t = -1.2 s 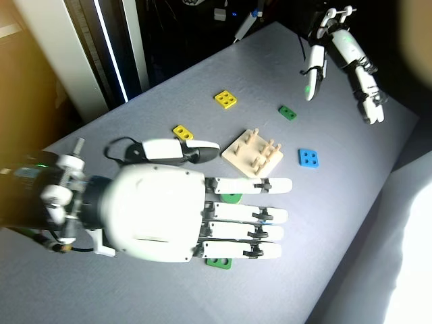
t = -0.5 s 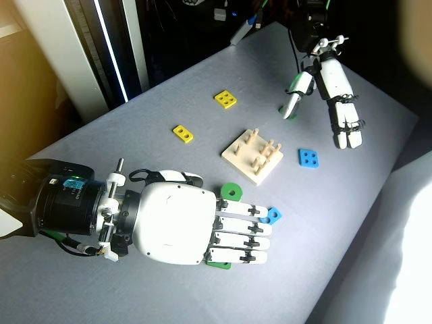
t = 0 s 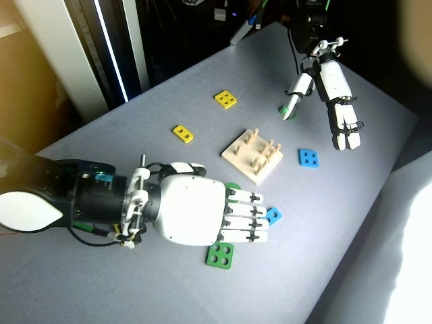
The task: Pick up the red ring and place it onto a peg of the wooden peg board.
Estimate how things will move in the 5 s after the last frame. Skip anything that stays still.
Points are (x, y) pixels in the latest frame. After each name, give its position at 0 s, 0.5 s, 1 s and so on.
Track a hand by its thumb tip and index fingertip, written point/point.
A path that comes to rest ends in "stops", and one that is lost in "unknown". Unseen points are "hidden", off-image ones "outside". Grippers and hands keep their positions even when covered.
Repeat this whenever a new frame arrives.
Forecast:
green ring: (231, 193) (231, 193) (231, 193) (231, 193) (231, 193) (231, 193) (232, 189) (233, 180) (235, 171) (234, 141) (234, 138)
left robot hand: (205, 170)/(263, 198) (209, 169)/(263, 195) (212, 170)/(264, 197) (214, 174)/(263, 203) (216, 177)/(261, 202) (217, 181)/(256, 203) (219, 181)/(253, 198) (221, 173)/(254, 189) (223, 166)/(255, 180) (221, 140)/(251, 145) (223, 136)/(254, 137)
right robot hand: (284, 119)/(341, 149) (285, 119)/(342, 150) (284, 119)/(341, 150) (284, 119)/(342, 150) (284, 118)/(342, 150) (284, 119)/(342, 150) (285, 118)/(343, 150) (287, 119)/(345, 149) (289, 119)/(347, 148) stops

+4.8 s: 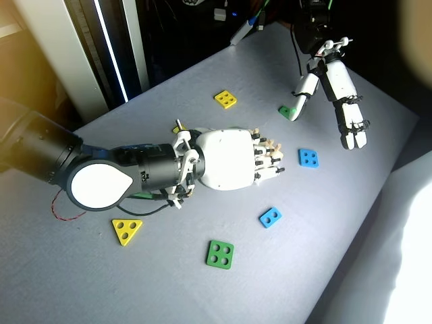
left robot hand: (221, 136)/(253, 139) (225, 136)/(256, 135) (228, 137)/(257, 133) (229, 137)/(257, 133) (229, 138)/(257, 134) (229, 138)/(257, 134) (231, 140)/(258, 135) (231, 140)/(259, 136) (232, 141)/(259, 136) (229, 139)/(261, 133) (220, 128)/(277, 128)

